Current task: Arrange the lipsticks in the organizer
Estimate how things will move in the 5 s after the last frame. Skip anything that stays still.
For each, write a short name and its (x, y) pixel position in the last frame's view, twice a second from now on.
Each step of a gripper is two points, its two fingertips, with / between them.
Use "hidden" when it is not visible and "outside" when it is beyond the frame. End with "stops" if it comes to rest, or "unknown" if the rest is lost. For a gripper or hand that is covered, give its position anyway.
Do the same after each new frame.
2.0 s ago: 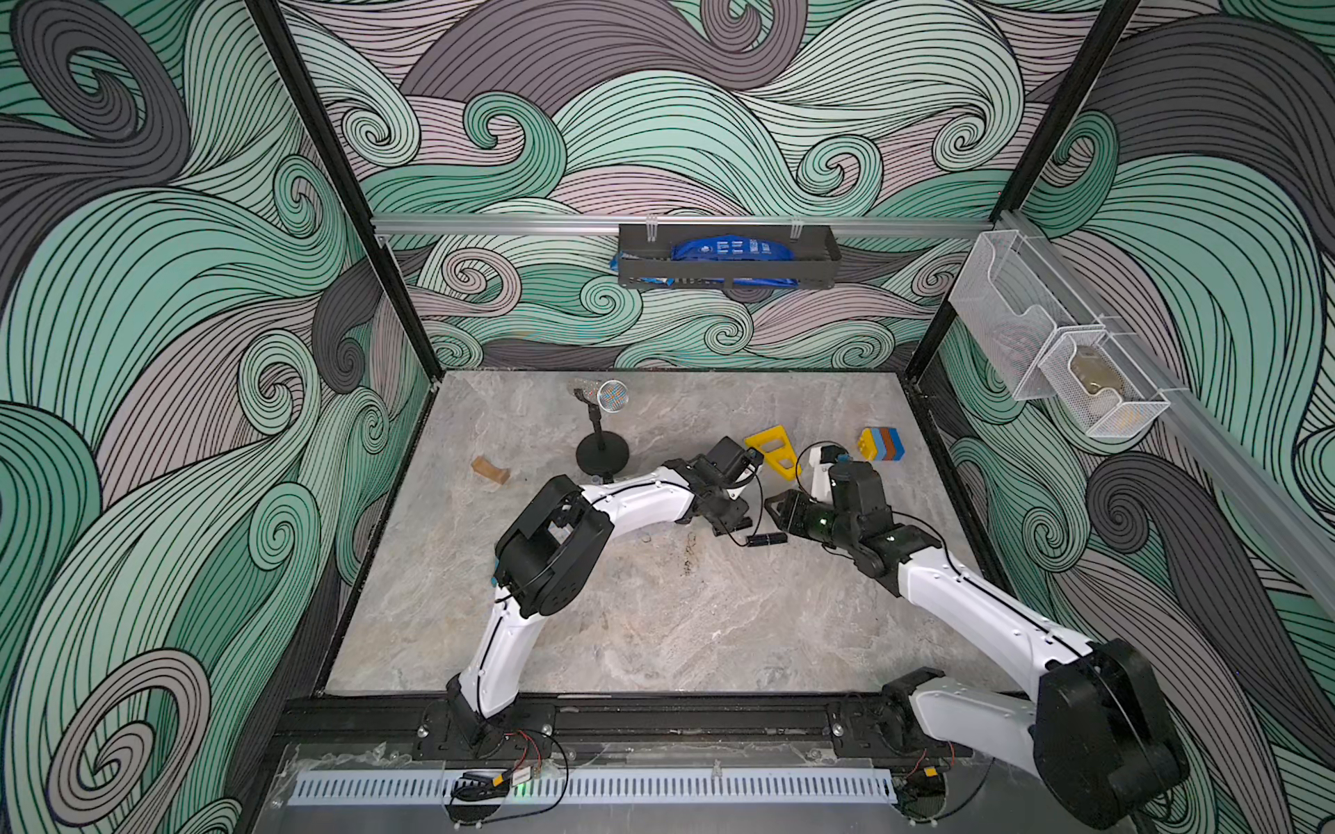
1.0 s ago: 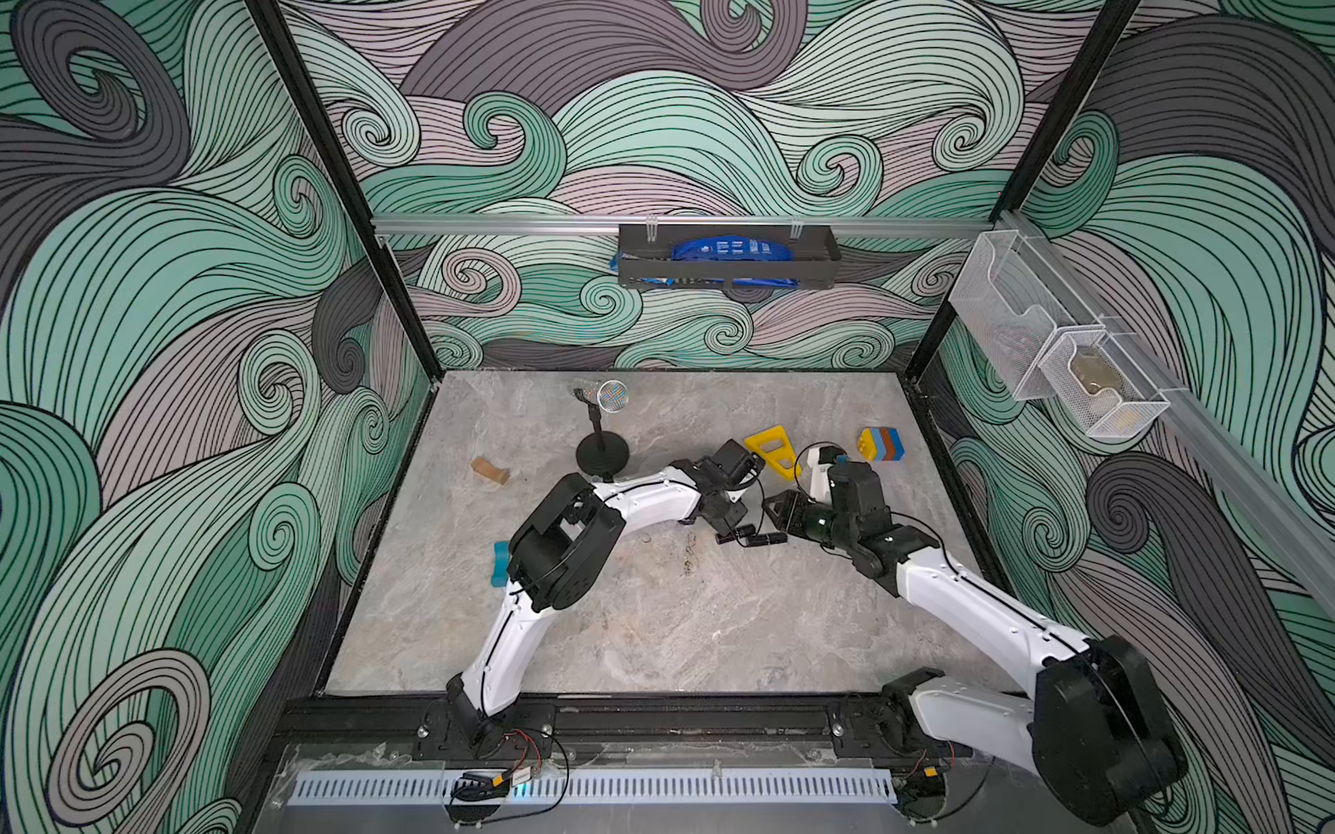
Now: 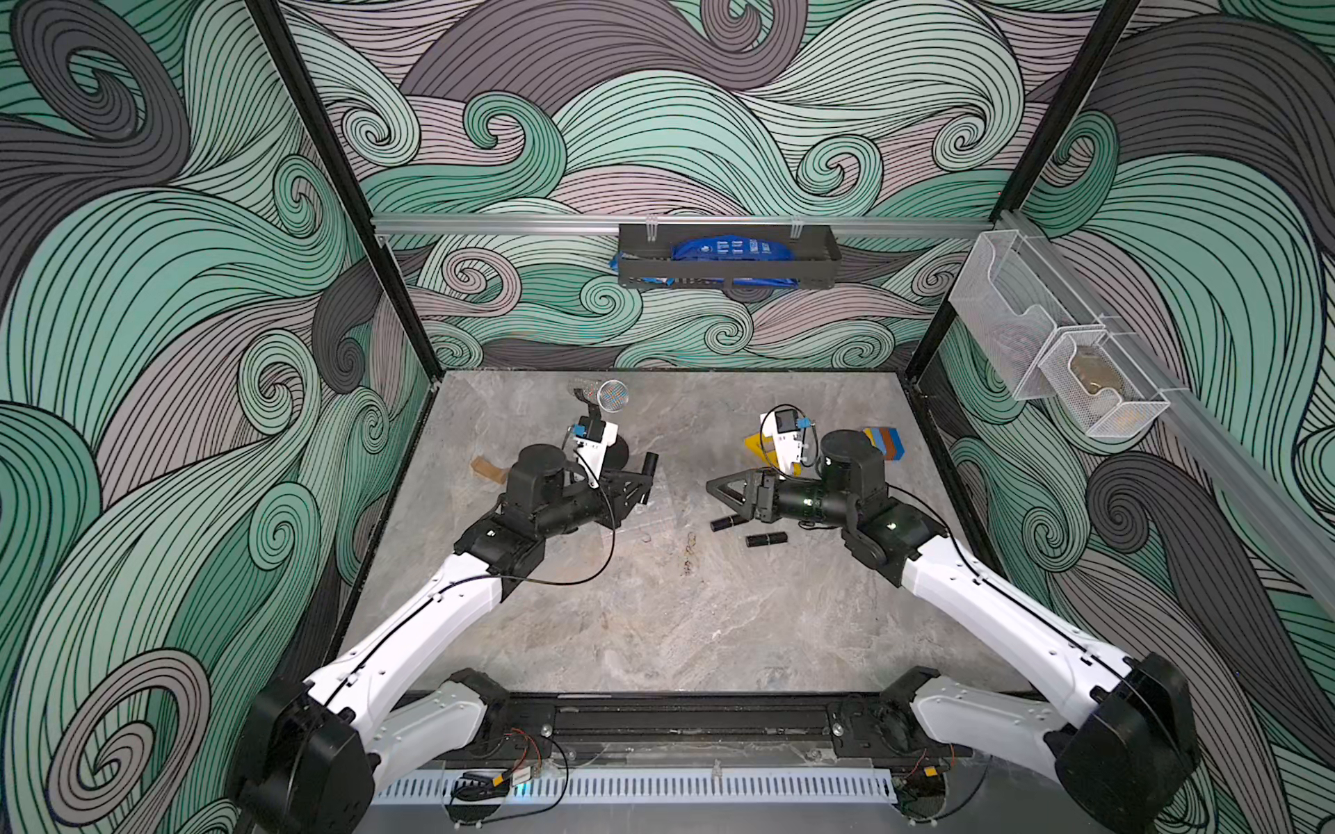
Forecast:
black lipstick: (647, 477) (664, 481) (682, 484) (680, 488) (679, 492) (678, 495) (680, 495) (679, 488) (677, 482) stops
robot's left gripper: (644, 480)/(651, 482) (673, 476)/(676, 480) (682, 484)/(683, 488) (676, 479)/(684, 492) (667, 508)/(690, 531) (662, 500)/(681, 518) (673, 500)/(682, 509) (669, 496)/(679, 504) (674, 499)/(683, 506) (676, 502)/(684, 509) (578, 463)/(622, 474)
robot's right gripper: (707, 487)/(717, 485) (696, 483)/(702, 477) (688, 471)/(693, 468) (683, 464)/(686, 465) (687, 461)/(694, 464) (678, 476)/(686, 479) (676, 477)/(684, 480) (690, 461)/(706, 467) (680, 469)/(695, 472) (671, 474)/(678, 476) (683, 464)/(691, 465)

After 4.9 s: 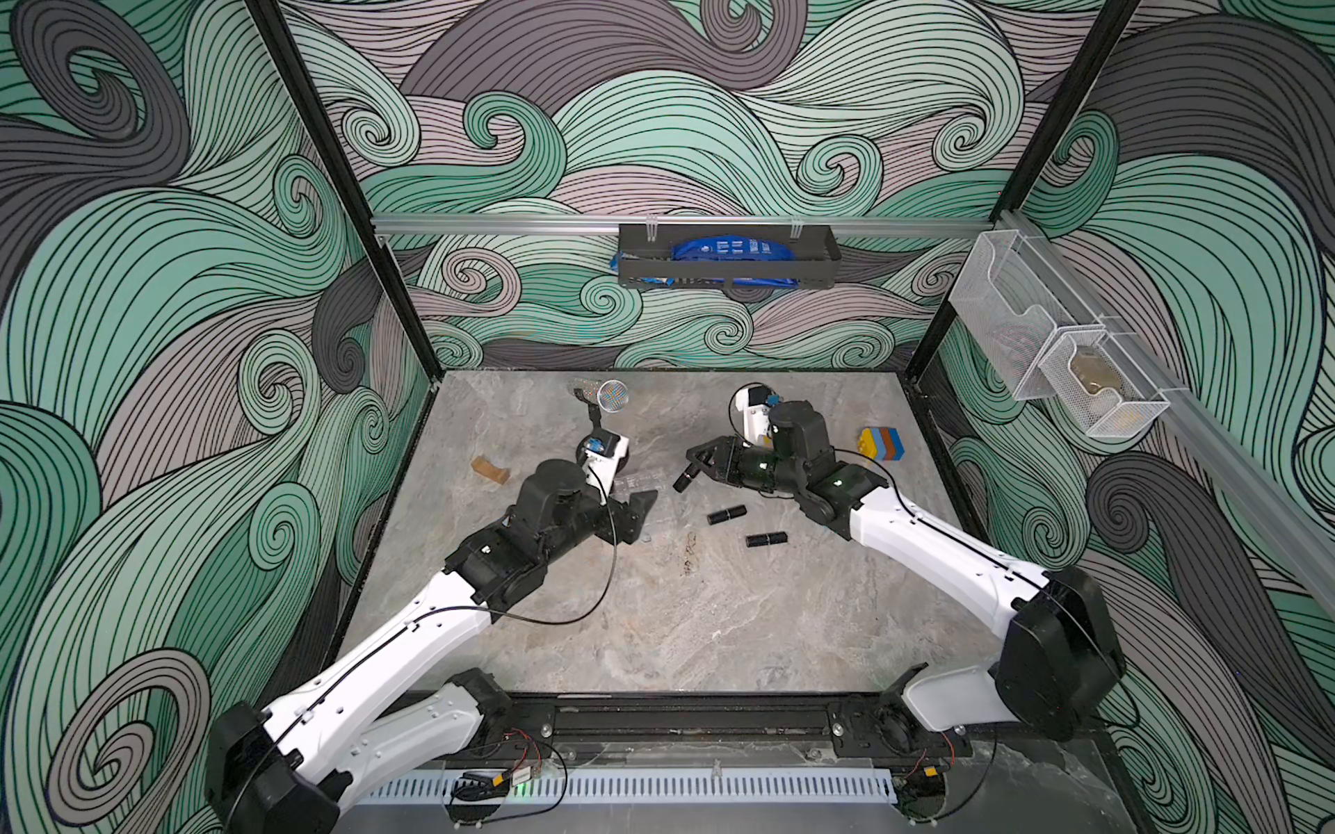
black lipstick: (688, 473) (651, 475) (628, 482) stops
robot's left gripper: (610, 473)/(652, 493) (543, 484)/(587, 483) (540, 489)/(583, 487) (539, 489)/(582, 487) (540, 489)/(582, 486) (548, 489)/(587, 488) (648, 508)/(681, 528) (713, 507)/(737, 531) (712, 501)/(734, 524) (712, 510)/(726, 528) (716, 519)/(722, 527)
robot's right gripper: (687, 455)/(694, 458) (647, 462)/(657, 459) (621, 460)/(631, 456) (619, 464)/(628, 460) (615, 473)/(626, 468) (624, 452)/(643, 446) (739, 474)/(755, 478) (764, 487)/(778, 493) stops

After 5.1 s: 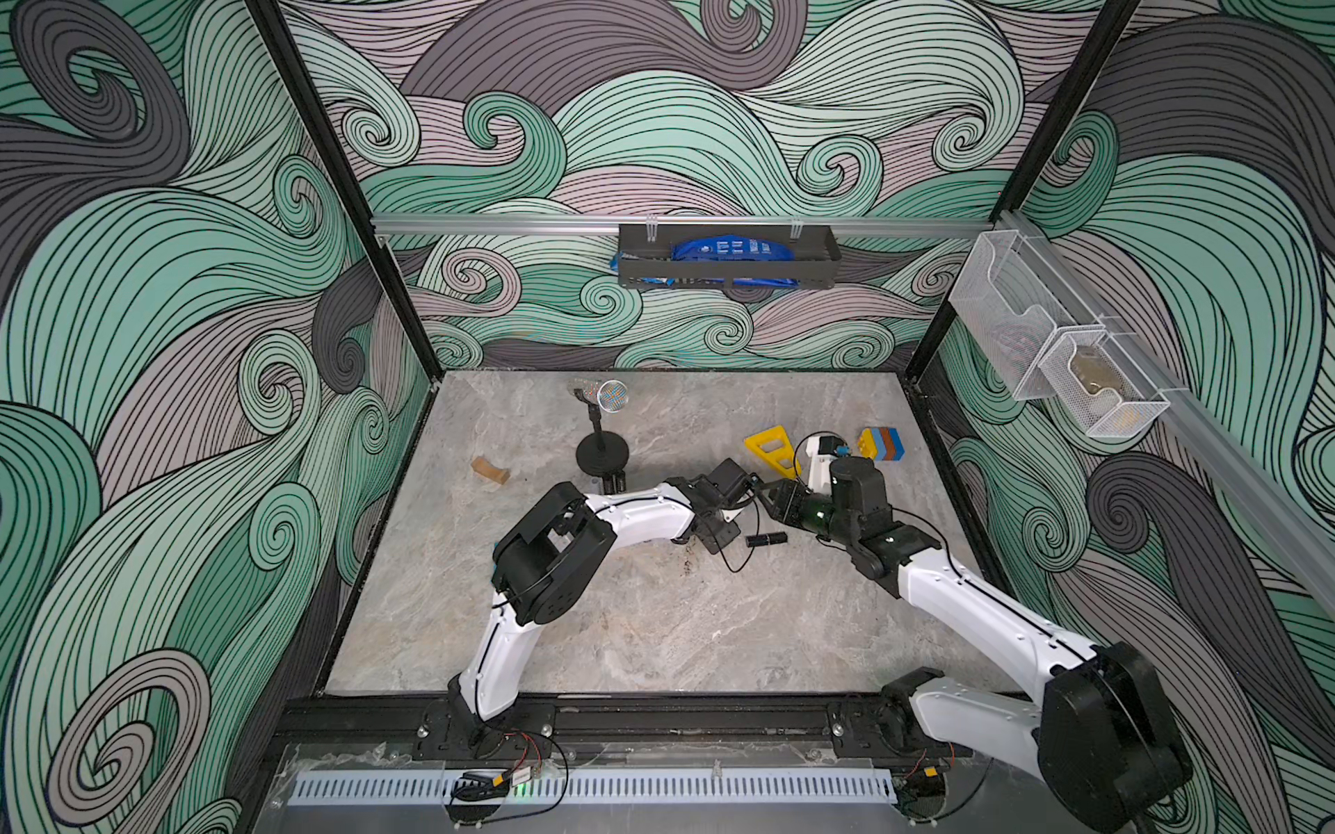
black lipstick: hidden (707, 482) (683, 482) (701, 483) (699, 486) (695, 488) (690, 493) (682, 498) (684, 496) (667, 463) (683, 477)
robot's left gripper: (714, 521)/(720, 529) (690, 493)/(699, 500) (680, 491)/(685, 493) (693, 498)/(696, 500) (694, 500)/(696, 501) (689, 502)/(695, 507) (677, 515)/(692, 532) (668, 501)/(685, 518) (676, 504)/(685, 514) (663, 484)/(670, 488) (675, 501)/(680, 506)
robot's right gripper: (756, 489)/(769, 494) (737, 497)/(749, 500) (712, 481)/(718, 484) (707, 480)/(709, 482) (701, 480)/(703, 482) (696, 479)/(697, 481) (692, 475)/(697, 477) (683, 488)/(690, 491) (684, 487)/(691, 490) (723, 465)/(732, 472) (687, 462)/(698, 464)

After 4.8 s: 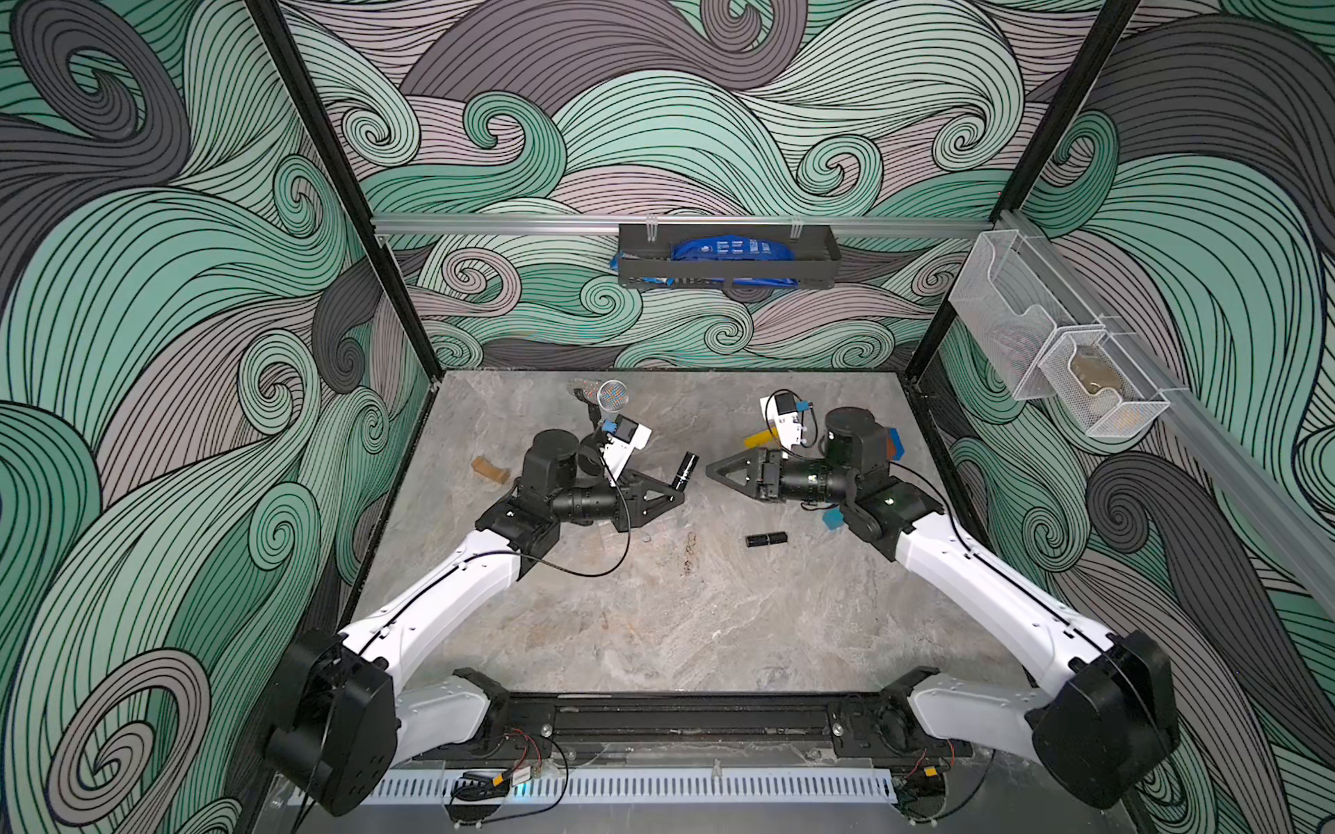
black lipstick: (684, 473) (680, 482) (680, 490) (678, 490) (667, 492) (655, 490) (642, 487) (632, 485) stops
robot's left gripper: (677, 494)/(681, 498) (673, 501)/(679, 507) (673, 507)/(679, 514) (652, 499)/(672, 516) (554, 484)/(590, 484) (544, 493)/(580, 491) (545, 492)/(581, 490) (546, 494)/(581, 491) (551, 494)/(583, 492) (624, 495)/(655, 511) (730, 534)/(752, 565)
robot's right gripper: (706, 471)/(715, 475) (677, 467)/(692, 468) (674, 476)/(685, 479) (674, 473)/(680, 475) (663, 469)/(672, 468) (636, 461)/(646, 458) (630, 464)/(640, 461) (629, 468)/(639, 465) (624, 469)/(644, 463) (716, 456)/(736, 459) (790, 484)/(807, 496)

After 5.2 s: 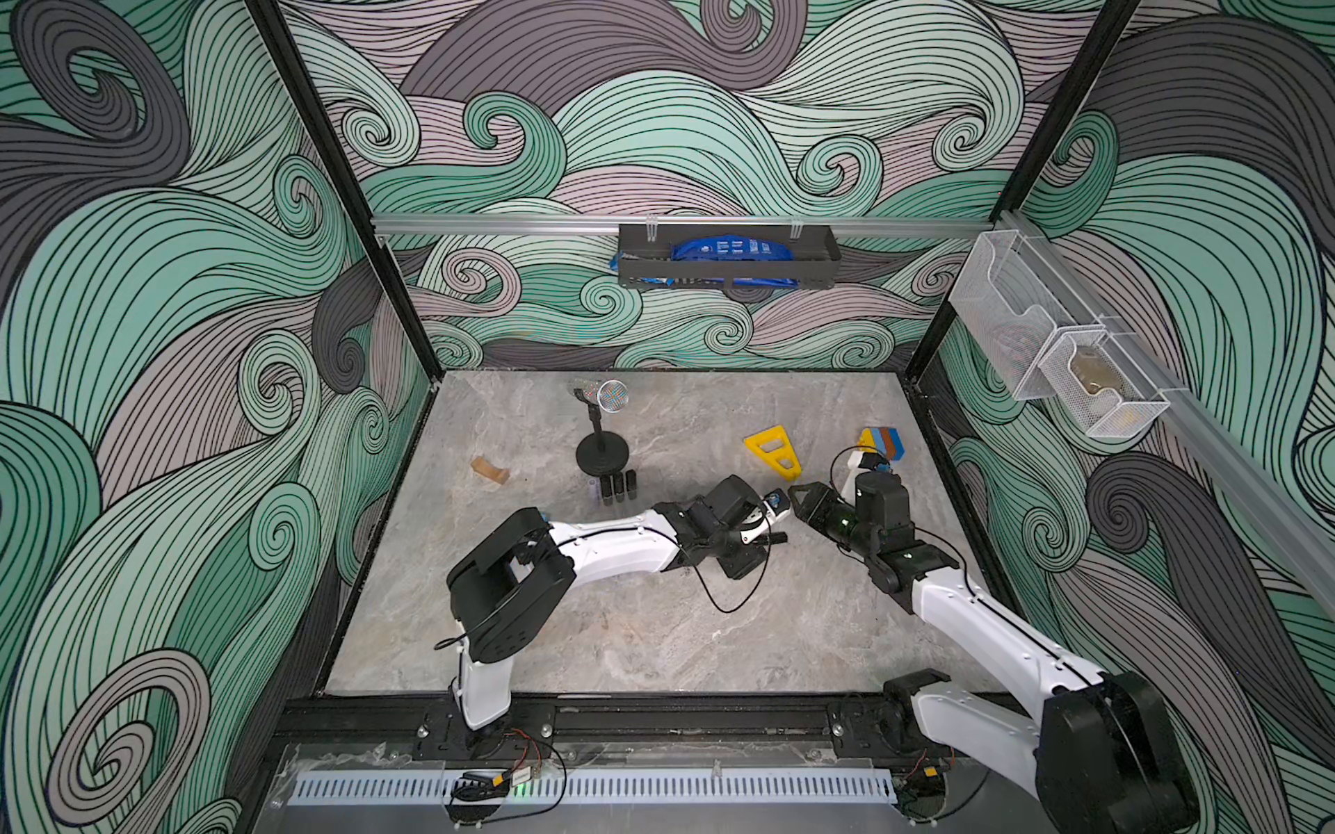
black lipstick: (765, 538) (765, 538) (765, 538) hidden hidden (732, 525) (728, 494) (729, 496) (728, 499) (718, 500) hidden
robot's left gripper: (745, 530)/(763, 559) (763, 523)/(778, 546) (759, 527)/(770, 548) (760, 536)/(767, 548) (749, 540)/(755, 549) (720, 530)/(727, 538) (720, 502)/(728, 510) (719, 504)/(726, 512) (714, 502)/(725, 516) (692, 500)/(711, 528) (698, 500)/(713, 526)
robot's right gripper: (789, 490)/(806, 501) (794, 502)/(811, 514) (797, 509)/(814, 522) (798, 514)/(816, 528) (791, 510)/(808, 523) (778, 493)/(794, 505) (740, 469)/(755, 477) (719, 488)/(732, 494) (719, 492)/(724, 495) (714, 489)/(719, 493) (707, 489)/(711, 493)

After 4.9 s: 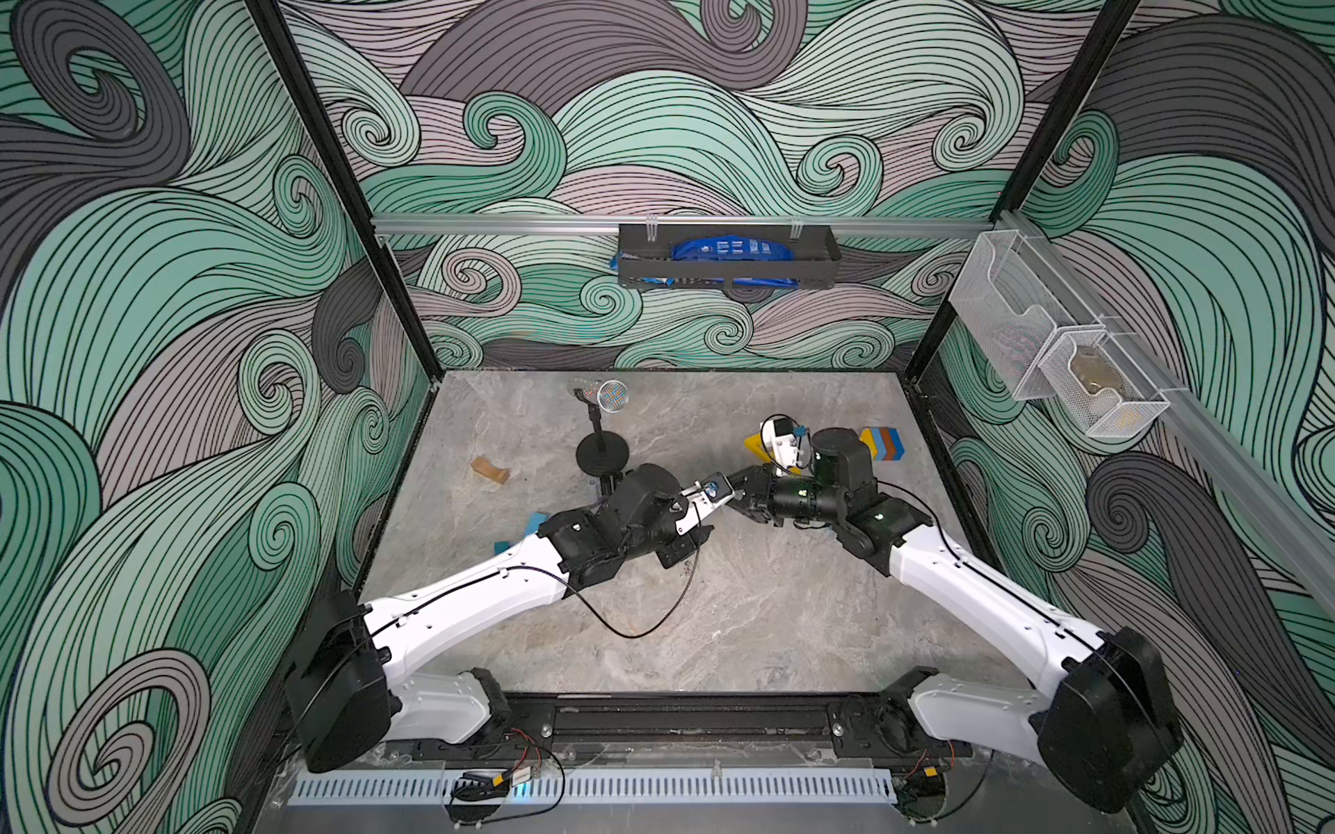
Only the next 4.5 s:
black lipstick: hidden hidden (655, 442) (671, 444) (682, 445) (682, 444) (681, 453) (675, 455) (655, 473) (643, 477)
robot's left gripper: (696, 503)/(710, 529) (699, 504)/(706, 516) (676, 485)/(686, 494) (682, 468)/(685, 471) (695, 471)/(695, 473) (695, 471)/(694, 473) (696, 478)/(695, 480) (647, 466)/(666, 474) (553, 482)/(585, 483) (546, 482)/(578, 483)
robot's right gripper: (708, 489)/(713, 493) (705, 487)/(709, 492) (718, 470)/(727, 481) (719, 473)/(720, 470) (703, 452)/(702, 447) (686, 437)/(688, 436) (682, 438)/(683, 438) (691, 426)/(695, 428) (655, 462)/(665, 459) (636, 456)/(646, 453)

